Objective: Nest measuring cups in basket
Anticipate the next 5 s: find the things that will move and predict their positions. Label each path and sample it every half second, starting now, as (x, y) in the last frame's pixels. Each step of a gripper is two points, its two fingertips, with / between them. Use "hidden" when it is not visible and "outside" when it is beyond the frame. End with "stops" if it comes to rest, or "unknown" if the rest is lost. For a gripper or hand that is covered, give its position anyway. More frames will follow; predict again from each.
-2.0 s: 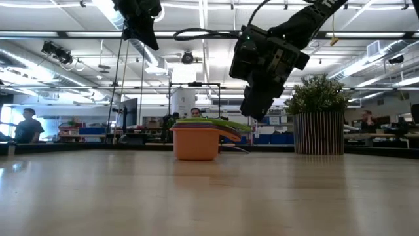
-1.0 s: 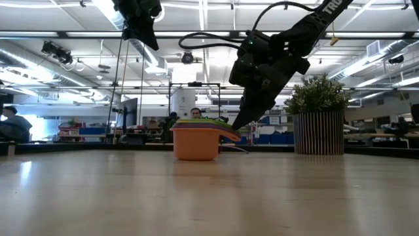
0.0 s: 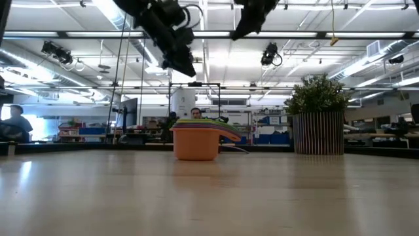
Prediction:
small purple measuring cup: (221, 149) (221, 149) (221, 149) (221, 149) (221, 149) (221, 149) (219, 149) (219, 149) (215, 149) (211, 149) (210, 149)
robot's left gripper: (194, 77)/(196, 75) (204, 108)/(208, 105) (205, 125)/(210, 123) (206, 126)/(210, 124) (211, 138)/(214, 136) (208, 146)/(211, 146) (209, 146)/(211, 145) (208, 147)/(210, 145) (204, 150)/(206, 149) (202, 151)/(202, 151) (200, 138)/(201, 137)
robot's right gripper: (234, 37)/(234, 37) (249, 22)/(249, 22) (252, 27)/(253, 27) (253, 28)/(253, 28) (254, 28)/(254, 28) stops

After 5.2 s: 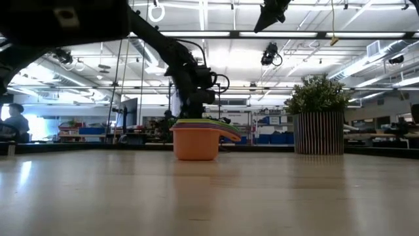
small purple measuring cup: (210, 149) (210, 149) (209, 149) hidden (201, 87) (208, 77) (210, 58) (198, 33) (203, 19) (207, 15) (203, 10)
robot's left gripper: (200, 134)/(202, 133) (192, 145)/(194, 144) (193, 153)/(195, 152) (193, 147)/(193, 147) (192, 105)/(193, 105) (200, 75)/(200, 75) (198, 72)/(199, 71) (191, 35)/(191, 35) (193, 28)/(193, 28) (225, 33)/(225, 32) (197, 19)/(197, 18)
robot's right gripper: (256, 30)/(256, 30) (256, 30)/(256, 30) (257, 31)/(257, 31) (258, 32)/(258, 32) (260, 33)/(260, 33) (260, 33)/(260, 33) (265, 35)/(265, 35) (271, 31)/(271, 32) stops

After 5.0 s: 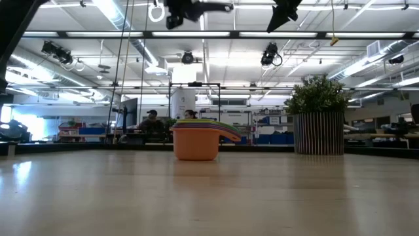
small purple measuring cup: (203, 10) hidden hidden (158, 54) (180, 79) (202, 104) (201, 107) (201, 109) (200, 112) (198, 104) (197, 104)
robot's left gripper: (197, 19)/(197, 18) outside outside (154, 65)/(155, 64) (183, 96)/(183, 95) (195, 116)/(195, 116) (193, 125)/(194, 123) (190, 123)/(195, 116) (186, 120)/(189, 114) (188, 97)/(188, 96) (187, 101)/(188, 100)

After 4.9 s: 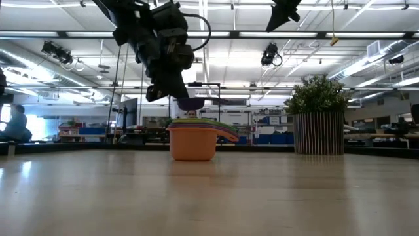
orange measuring cup with nested colorful cups: (197, 142) (197, 142) (197, 142) (197, 142) (197, 142) (197, 142) (197, 142) (197, 142) (200, 142) (207, 142) (215, 142)
green measuring cup: (198, 125) (198, 125) (198, 125) (198, 125) (198, 125) (198, 125) (198, 125) (198, 125) (200, 125) (208, 125) (216, 125)
small purple measuring cup: (196, 104) (198, 104) (201, 114) (204, 123) (204, 123) (204, 123) (204, 123) (204, 123) (207, 123) (213, 122) (218, 122)
robot's left gripper: (187, 101)/(187, 100) (186, 103)/(187, 102) (188, 106)/(190, 103) (188, 94)/(188, 94) (172, 115)/(172, 115) (168, 133)/(168, 133) (171, 149)/(171, 149) (177, 158)/(177, 158) (180, 158)/(180, 158) (182, 158)/(182, 158) (195, 153)/(195, 153)
robot's right gripper: (268, 30)/(268, 30) (268, 30)/(268, 30) (268, 30)/(268, 30) (277, 37)/(277, 37) (255, 63)/(255, 63) (246, 68)/(246, 68) (257, 113)/(257, 113) (250, 133)/(250, 133) (246, 134)/(246, 134) (241, 131)/(241, 131) (235, 123)/(235, 123)

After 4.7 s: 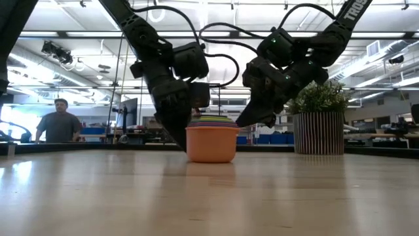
orange measuring cup with nested colorful cups: (211, 142) (218, 142) (221, 142) (221, 142) (221, 142) (234, 143) stops
green measuring cup: (213, 125) (219, 125) (221, 125) (221, 125) (221, 125) (232, 125) stops
small purple measuring cup: (216, 122) (220, 121) (221, 121) (221, 121) (221, 121) (232, 121) stops
robot's left gripper: (190, 155)/(190, 155) (195, 153)/(195, 153) (201, 150)/(201, 150) (201, 150)/(201, 150) (203, 149)/(203, 149) (207, 153)/(207, 153) (189, 155)/(189, 155) (180, 110)/(180, 110) (162, 66)/(162, 65) (157, 63)/(157, 62) (170, 54)/(169, 54)
robot's right gripper: (235, 124)/(235, 124) (234, 123)/(234, 123) (230, 111)/(230, 111) (248, 123)/(248, 123) (238, 137)/(238, 137) (227, 131)/(227, 131) (242, 125)/(242, 125) (262, 74)/(262, 75) (256, 64)/(256, 65) (243, 53)/(242, 56) (245, 51)/(244, 55)

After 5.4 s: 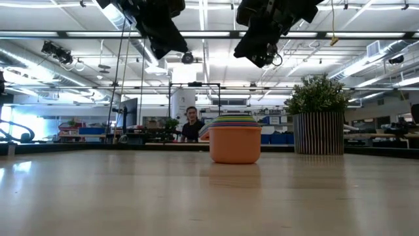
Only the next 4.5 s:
robot's left gripper: (186, 51)/(185, 46) (172, 62)/(169, 58) (169, 63)/(164, 61) (164, 56)/(158, 56) (164, 54)/(159, 54) (165, 53)/(162, 50) (174, 38)/(169, 37) (184, 46)/(179, 46) (211, 74)/(206, 75) (219, 82)/(215, 83)
robot's right gripper: (236, 48)/(235, 52) (229, 41)/(228, 45) (241, 46)/(239, 49) (228, 35)/(226, 38) (212, 12)/(210, 15) (207, 2)/(206, 5) (207, 2)/(206, 5) (207, 2)/(206, 5) (206, 0)/(205, 3) (209, 8)/(207, 11)

